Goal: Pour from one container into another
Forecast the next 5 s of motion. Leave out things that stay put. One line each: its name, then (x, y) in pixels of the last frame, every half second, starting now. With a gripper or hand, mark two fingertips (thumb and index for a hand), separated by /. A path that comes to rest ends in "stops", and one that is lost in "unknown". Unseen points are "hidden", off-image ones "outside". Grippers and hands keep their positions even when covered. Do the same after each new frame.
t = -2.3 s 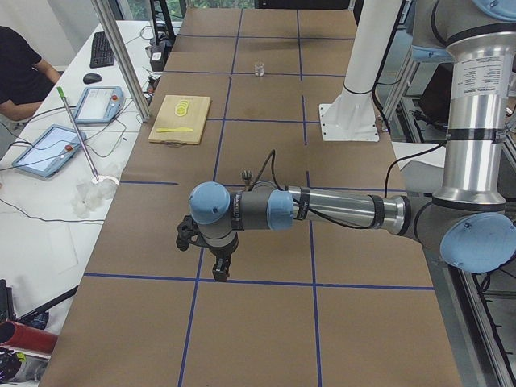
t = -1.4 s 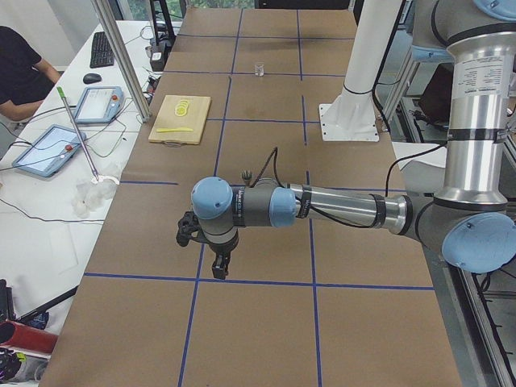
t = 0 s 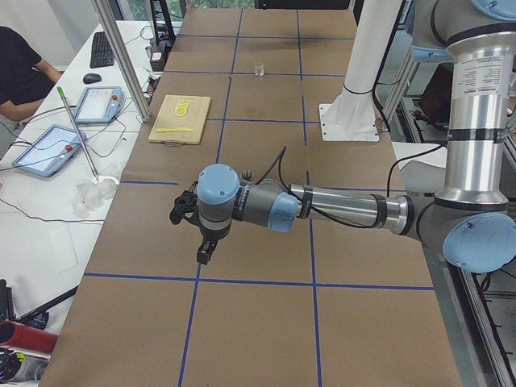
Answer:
robot's left gripper: (207, 259)/(220, 232) (200, 238)/(215, 213) (206, 203)/(215, 181) (227, 180)/(231, 159) (239, 174)/(243, 154) (246, 179)/(250, 160) (252, 188)/(254, 170) (252, 184)/(255, 167) (249, 188)/(252, 171) (247, 190)/(248, 172) (246, 189)/(247, 172)

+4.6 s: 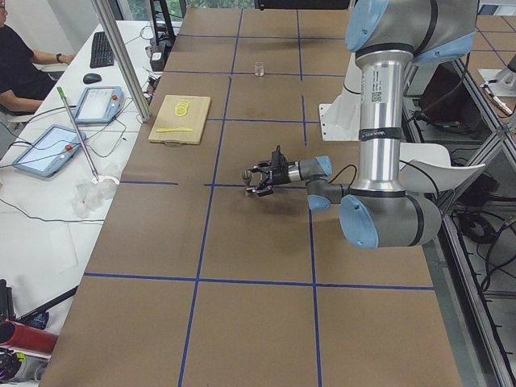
metal jigger: (247, 183) (247, 183) (247, 183) (247, 183) (247, 183) (247, 183) (247, 183) (247, 182) (245, 179) (244, 174) (244, 168)
robot's left gripper: (246, 190)/(248, 173) (246, 189)/(247, 172) (246, 189)/(247, 171) (246, 192)/(247, 175) (245, 192)/(246, 176) (244, 191)/(245, 177) (243, 190)/(244, 179) (241, 187)/(242, 182) (240, 184)/(241, 180) (238, 176)/(239, 172) (238, 170)/(239, 166)

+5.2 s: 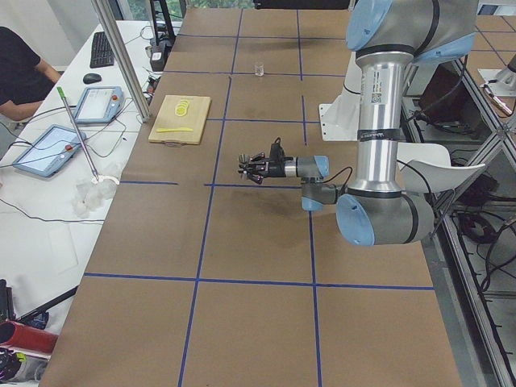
metal jigger: (244, 166) (244, 167) (244, 166) (244, 163) (244, 158) (244, 154) stops
robot's left gripper: (238, 171)/(239, 167) (238, 173)/(239, 169) (237, 170)/(238, 166) (238, 167)/(239, 163) (237, 161)/(239, 157) (237, 158)/(239, 155) stops
robot's right gripper: (258, 10)/(255, 4) (256, 10)/(253, 4) (247, 14)/(244, 8) (241, 28)/(239, 23) (242, 38)/(242, 32) (251, 47)/(251, 40) (261, 56)/(261, 47) (265, 65)/(265, 56) (263, 70)/(264, 60) stops

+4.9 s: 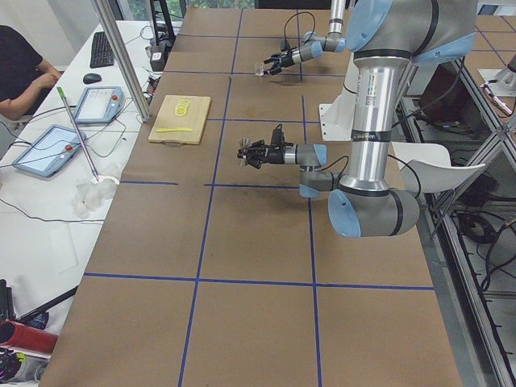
metal jigger: (244, 152) (244, 152) (244, 152) (244, 152) (244, 152) (244, 152) (244, 152) (244, 152) (244, 152) (246, 144) (250, 131)
hand on the left: (55, 76)/(59, 80) (76, 73)/(83, 78) (92, 72)/(101, 76) stops
robot's left gripper: (237, 156)/(238, 152) (237, 156)/(238, 152) (237, 157)/(238, 153) (237, 157)/(238, 153) (237, 156)/(238, 153) (237, 157)/(238, 153) (237, 156)/(238, 153) (237, 156)/(238, 153) (237, 156)/(238, 152) (239, 150)/(240, 146) (244, 136)/(245, 133)
robot's right gripper: (262, 73)/(263, 63) (260, 73)/(261, 64) (257, 75)/(259, 65) (256, 75)/(257, 65) (255, 74)/(256, 65) (255, 74)/(256, 66) (255, 75)/(256, 66) (254, 73)/(255, 68) (253, 72)/(254, 66) (251, 74)/(251, 69) (248, 78)/(248, 72)

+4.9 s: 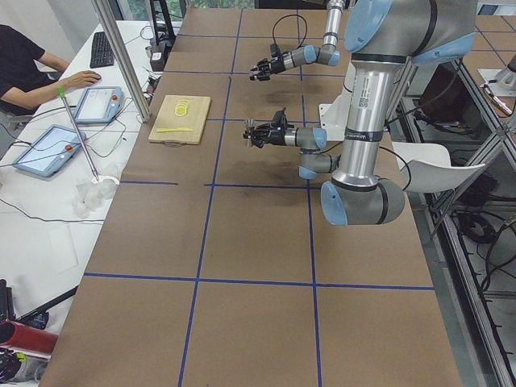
metal jigger: (249, 132) (253, 121) (256, 111) (259, 105) (261, 103) (261, 101) stops
robot's left gripper: (243, 137)/(245, 135) (246, 131)/(248, 129) (252, 114)/(254, 112) (255, 110)/(258, 108) (256, 106)/(259, 104) (257, 103)/(260, 102) stops

